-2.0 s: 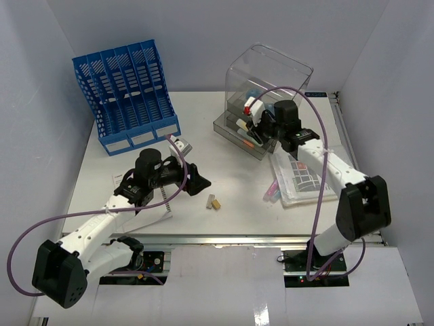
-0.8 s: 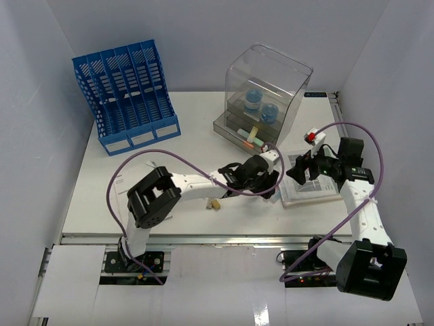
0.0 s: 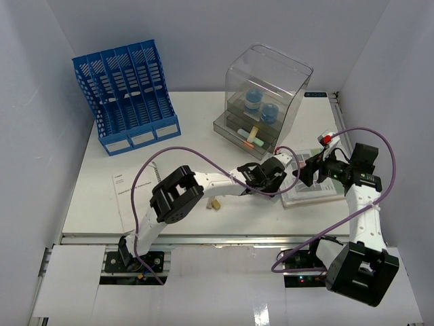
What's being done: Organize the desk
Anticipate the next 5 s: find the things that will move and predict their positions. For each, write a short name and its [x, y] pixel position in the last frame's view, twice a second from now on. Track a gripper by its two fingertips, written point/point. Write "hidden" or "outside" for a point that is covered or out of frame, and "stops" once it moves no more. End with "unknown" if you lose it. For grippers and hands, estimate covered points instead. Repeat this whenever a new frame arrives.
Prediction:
pink highlighter: hidden hidden [231, 173] [236, 127] [241, 124] stops
blue highlighter: [277, 195] [277, 195] [277, 195] [277, 195] [277, 195] [277, 195] hidden hidden hidden [240, 121] [256, 130]
robot's left gripper: [267, 184]/[275, 190] [255, 190]/[259, 193] [227, 168]/[232, 168] [237, 124]/[240, 121] [240, 127]/[249, 112] [217, 116]/[232, 112] [175, 159]/[194, 166] [171, 158]/[191, 165] [172, 158]/[192, 166] [178, 160]/[197, 168] [182, 160]/[199, 167]
robot's right gripper: [293, 171]/[305, 161] [292, 172]/[305, 161] [292, 173]/[304, 162] [292, 173]/[304, 162] [290, 175]/[301, 164] [284, 214]/[279, 191] [280, 204]/[271, 188] [275, 199]/[272, 194] [245, 166]/[244, 161] [232, 120]/[235, 115] [234, 128]/[245, 115]

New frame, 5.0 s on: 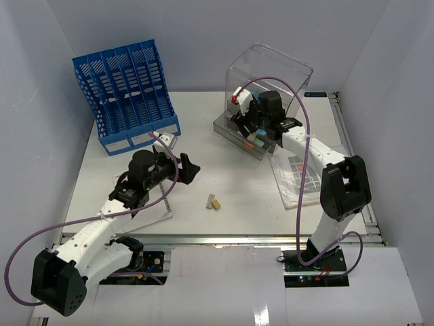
smoky plastic drawer: [245, 134] [245, 134] [245, 134] [245, 134] [245, 134] [245, 134] [245, 134] [245, 134] [252, 126] stops
robot's left gripper: [181, 160]/[199, 167] [181, 159]/[199, 166] [181, 159]/[199, 167] [181, 158]/[199, 166] [180, 158]/[198, 166] [180, 158]/[198, 166] [180, 158]/[198, 166] [179, 157]/[197, 165] [182, 157]/[200, 167] [200, 163]/[213, 168] [226, 152]/[231, 147]
robot's right gripper: [235, 127]/[246, 114] [224, 149]/[224, 149] [230, 151]/[230, 151] [240, 127]/[240, 127] [255, 133]/[255, 133] [252, 134]/[252, 133] [234, 133]/[235, 132] [238, 147]/[238, 146] [247, 137]/[252, 129] [242, 147]/[249, 135] [269, 170]/[272, 164]

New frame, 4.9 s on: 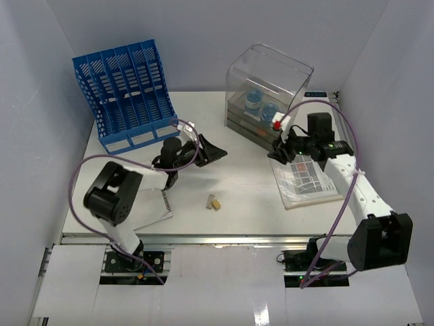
smoky plastic drawer: [252, 133] [252, 133] [252, 133] [246, 141] [244, 144] stops
yellow eraser: [216, 204] [216, 204] [216, 204] [216, 204] [216, 204] [216, 204] hidden hidden hidden hidden [259, 154]
robot's left gripper: [220, 156]/[226, 153] [240, 138]/[244, 133] [246, 131]/[247, 130] [238, 144]/[238, 143] [226, 153]/[235, 147] [195, 144]/[212, 148] [158, 174]/[176, 176] [166, 183]/[184, 183] [186, 202]/[202, 200] [199, 201]/[217, 204] [207, 196]/[218, 199]
robot's right gripper: [266, 156]/[270, 148] [276, 168]/[279, 163] [276, 168]/[278, 163] [277, 168]/[279, 164] [272, 175]/[275, 167] [226, 199]/[229, 183] [211, 209]/[218, 196] [213, 207]/[215, 203] [239, 155]/[242, 151] [249, 151]/[261, 139] [252, 157]/[262, 142]

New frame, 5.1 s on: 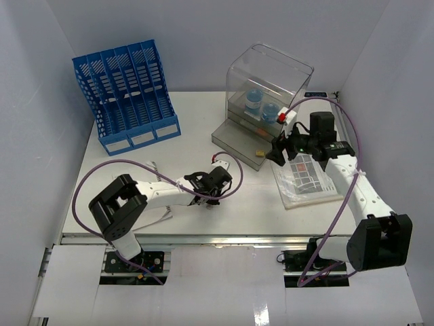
smoky plastic drawer: [243, 144] [243, 144] [243, 144] [243, 144] [243, 144] [245, 142] [252, 133] stops
grey-white eraser: [210, 202] [222, 187] [247, 132] [236, 147] hidden hidden hidden hidden hidden hidden hidden
robot's left gripper: [211, 197]/[215, 198] [222, 178]/[225, 179] [243, 128]/[248, 124] [238, 129]/[250, 125] [186, 144]/[202, 151] [162, 154]/[183, 161] [162, 156]/[183, 164] [167, 156]/[188, 166] [185, 164]/[202, 177] [190, 170]/[205, 180] [179, 158]/[198, 164]
robot's right gripper: [265, 156]/[276, 143] [283, 162]/[294, 152] [286, 159]/[297, 148] [279, 168]/[285, 155] [237, 177]/[238, 175] [230, 163]/[231, 160] [250, 148]/[254, 142] [253, 150]/[258, 142] [265, 178]/[267, 160] [298, 210]/[294, 188] [300, 214]/[295, 193]

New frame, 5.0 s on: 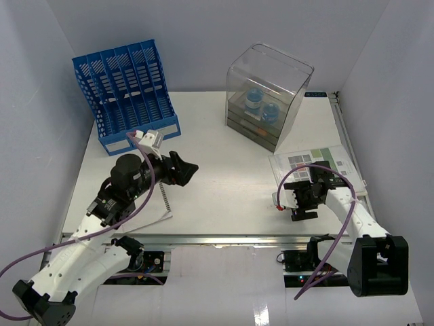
translucent document pouch: [317, 177] [317, 177] [315, 179] [297, 182] [277, 185] [259, 181] [225, 153] [163, 99] [163, 89] [160, 86] [159, 90]
robot's left gripper: [179, 160]/[198, 166] [185, 166]/[202, 170] [194, 181]/[208, 182] [207, 187]/[219, 178] [232, 188]/[243, 175] [243, 179]/[243, 179] [203, 149]/[203, 149] [161, 85]/[161, 85] [161, 79]/[161, 79] [157, 73]/[157, 73] [156, 77]/[156, 77]
robot's right gripper: [300, 214]/[295, 193] [297, 208]/[294, 196] [293, 204]/[293, 203] [276, 195]/[276, 195] [254, 200]/[254, 200] [245, 205]/[242, 196] [256, 182]/[260, 157] [255, 191]/[259, 168] stops

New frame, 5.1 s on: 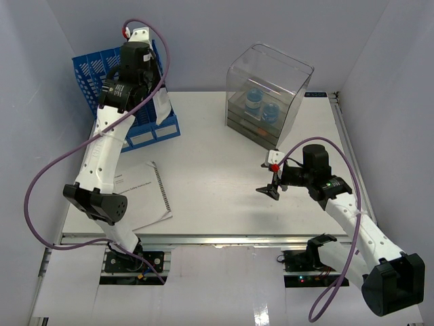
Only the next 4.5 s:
translucent document pouch: [159, 90] [159, 93] [160, 92] [161, 90] [161, 94] [167, 93] [170, 90] stops
robot's left gripper: [155, 78]/[155, 78] [153, 87]/[153, 87] [162, 81]/[162, 81] [156, 83]/[159, 82] [140, 72]/[157, 65] [151, 100]/[172, 98] [165, 121]/[185, 123] [170, 125]/[189, 131] [178, 120]/[189, 122] [180, 113]/[180, 113]

